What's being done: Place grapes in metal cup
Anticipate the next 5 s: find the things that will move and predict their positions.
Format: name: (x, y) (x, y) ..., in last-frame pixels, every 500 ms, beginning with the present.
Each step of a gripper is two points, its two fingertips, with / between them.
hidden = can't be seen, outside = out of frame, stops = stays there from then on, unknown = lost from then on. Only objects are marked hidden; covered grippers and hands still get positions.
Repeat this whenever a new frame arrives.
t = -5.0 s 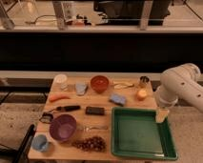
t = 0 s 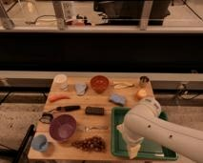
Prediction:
bunch of purple grapes: (91, 144) (91, 144) (91, 144) (91, 144) (91, 144) (91, 144) (91, 144) (91, 144) (91, 144) (91, 140) (91, 135)
robot's right gripper: (133, 154)/(118, 127) (123, 157)/(109, 131) (119, 158)/(105, 133) (112, 158)/(99, 132) (102, 160)/(89, 135) (99, 156)/(86, 133) (98, 154)/(85, 133) (97, 149)/(89, 135) (95, 142)/(94, 141) (94, 138)/(93, 136) (92, 132)/(92, 131)

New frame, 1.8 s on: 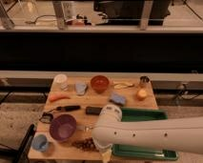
bunch of purple grapes: (91, 144) (91, 144) (91, 144) (91, 144) (91, 144) (91, 142) (91, 137) (93, 133) (98, 128) (102, 124) (107, 120)
robot's right gripper: (105, 159)/(92, 134) (100, 159)/(87, 135) (98, 154)/(84, 133) (98, 152)/(87, 134) (95, 145)/(92, 139) (94, 140)/(93, 139) (92, 135)/(92, 133) (94, 125)/(93, 123) (102, 103)/(101, 101) (118, 92)/(117, 90) (116, 95)/(115, 94)

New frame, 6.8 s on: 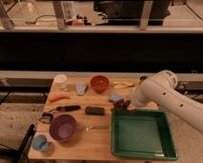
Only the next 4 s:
bunch of purple grapes: (123, 105) (126, 107) (128, 108) (130, 109) (131, 108) (130, 102) (131, 90) (134, 82) (134, 78)
robot's right gripper: (127, 102)/(126, 100) (128, 105)/(127, 104) (131, 105)/(130, 104) (133, 105)/(132, 104) (135, 105)/(135, 103) (134, 98)/(133, 96) (133, 85)/(132, 84) (139, 77)/(139, 75) (137, 73)/(137, 72)

